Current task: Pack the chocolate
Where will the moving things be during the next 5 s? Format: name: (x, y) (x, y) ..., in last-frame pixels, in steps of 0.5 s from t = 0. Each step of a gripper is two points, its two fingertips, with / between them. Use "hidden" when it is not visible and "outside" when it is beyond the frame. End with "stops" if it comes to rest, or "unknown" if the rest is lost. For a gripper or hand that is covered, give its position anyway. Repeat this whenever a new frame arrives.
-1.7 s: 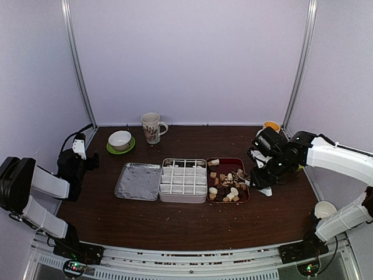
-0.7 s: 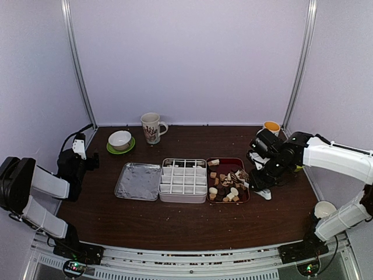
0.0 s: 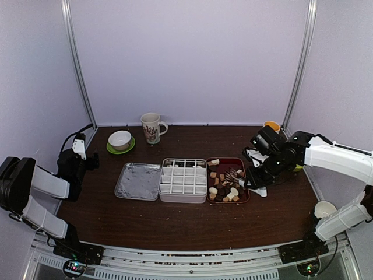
metal tongs with white handle: (246, 183) (243, 175) (236, 171) (229, 172) (224, 177) (223, 179) (223, 177) (228, 165) (239, 165) (249, 172) (250, 177)
white chocolate piece: (231, 174) (226, 165) (217, 160) (208, 161) (203, 167) (202, 169) (200, 170) stops
robot's right gripper: (246, 185)/(253, 184) (244, 179)/(251, 177) (237, 175)/(243, 173) (229, 175)/(235, 173) (225, 183)/(230, 181) (225, 183)/(231, 181) (224, 182)/(231, 180) (228, 172)/(235, 168) (241, 167)/(249, 163) (251, 179)/(259, 175) (252, 184)/(260, 181)

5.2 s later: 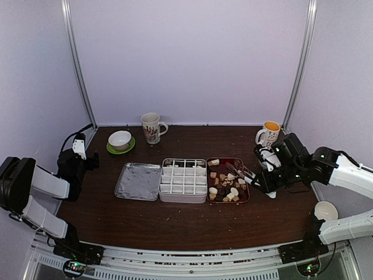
metal tongs with white handle: (250, 178) (250, 180) (253, 182) (254, 184) (257, 188) (258, 189) (259, 190) (259, 191) (258, 190) (255, 184) (252, 178)
brown chocolate piece: (244, 187) (244, 187) (244, 187) (244, 187) (243, 186) (243, 185) (242, 185) (241, 184) (240, 183) (237, 176) (232, 168)
robot's right gripper: (252, 184)/(260, 181) (251, 186)/(259, 182) (254, 188)/(262, 184) (254, 188)/(262, 184) (256, 191)/(265, 188) (258, 191)/(267, 188) (259, 191)/(266, 189) (259, 195)/(266, 193) (257, 194)/(264, 192) (254, 187)/(260, 186) (252, 182)/(258, 180)

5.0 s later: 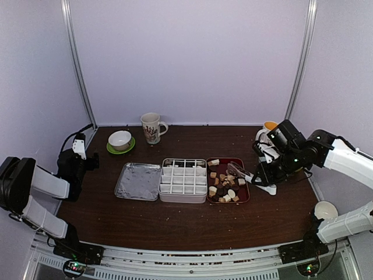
metal tongs with white handle: (252, 178) (248, 175) (241, 174) (232, 176) (218, 178) (215, 176) (214, 176) (214, 176) (226, 175) (240, 174) (250, 185)
brown chocolate piece: (232, 168) (228, 163) (221, 161) (210, 163) (196, 168) (193, 167) (191, 170) (190, 173) stops
robot's right gripper: (253, 182)/(258, 181) (249, 178)/(255, 177) (244, 179)/(249, 178) (237, 178)/(242, 177) (221, 183)/(225, 181) (217, 180)/(222, 179) (215, 179)/(220, 178) (216, 180)/(222, 178) (218, 178)/(224, 176) (241, 179)/(248, 176) (258, 194)/(266, 191)

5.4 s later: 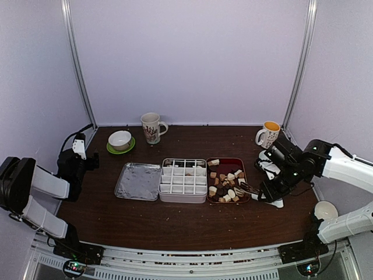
metal tongs with white handle: (259, 195) (261, 196) (262, 197) (262, 201) (260, 200) (259, 199) (258, 198) (258, 197) (260, 196) (262, 191) (264, 189)
caramel-colored chocolate square: (235, 198) (235, 199) (235, 199) (235, 199) (236, 199) (236, 199) (236, 198) (238, 196) (239, 194) (241, 189) (242, 186)
robot's right gripper: (259, 199)/(267, 196) (260, 201)/(268, 198) (262, 202)/(269, 198) (263, 204)/(270, 200) (262, 206)/(268, 201) (259, 201)/(266, 197) (257, 201)/(264, 197) (258, 200)/(265, 196) (260, 199)/(266, 196) (263, 194)/(269, 191) (265, 191)/(270, 189)

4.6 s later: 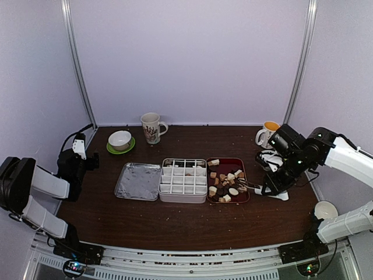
metal tongs with white handle: (262, 190) (264, 189) (262, 191) (262, 194) (262, 199) (260, 195) (257, 189) (242, 177) (224, 177) (215, 181) (208, 180)
caramel-colored chocolate square: (241, 188) (242, 187) (242, 193) (242, 198) (242, 197) (240, 189) (238, 183) (219, 169) (200, 168) (191, 173) (185, 173)
robot's right gripper: (263, 193)/(269, 190) (264, 191)/(270, 188) (263, 193)/(269, 191) (261, 196)/(268, 193) (262, 203)/(270, 200) (260, 198)/(266, 195) (259, 193)/(265, 191) (244, 179)/(249, 178) (226, 180)/(230, 179) (217, 184)/(222, 182) (210, 185)/(214, 183)

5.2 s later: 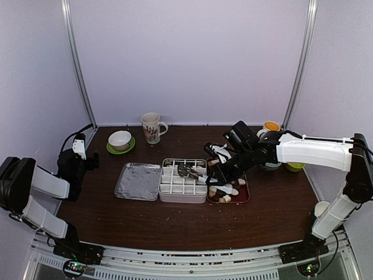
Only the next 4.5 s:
metal tongs with white handle: (205, 178) (203, 176) (200, 174) (207, 169) (219, 165) (226, 165) (232, 166) (239, 170) (245, 177) (250, 183)
robot's left gripper: (76, 148)/(96, 150) (76, 148)/(96, 150) (76, 148)/(96, 150) (76, 148)/(96, 150) (76, 148)/(96, 150) (76, 148)/(96, 150) (76, 148)/(96, 150) (76, 148)/(96, 150) (80, 149)/(100, 153) (81, 154)/(101, 160)
robot's right gripper: (207, 183)/(212, 181) (204, 181)/(209, 179) (201, 179)/(207, 176) (205, 172)/(210, 169) (224, 171)/(230, 168) (228, 173)/(234, 169) (234, 170)/(240, 167) (240, 173)/(246, 170) (247, 182)/(253, 179) (252, 188)/(257, 185)

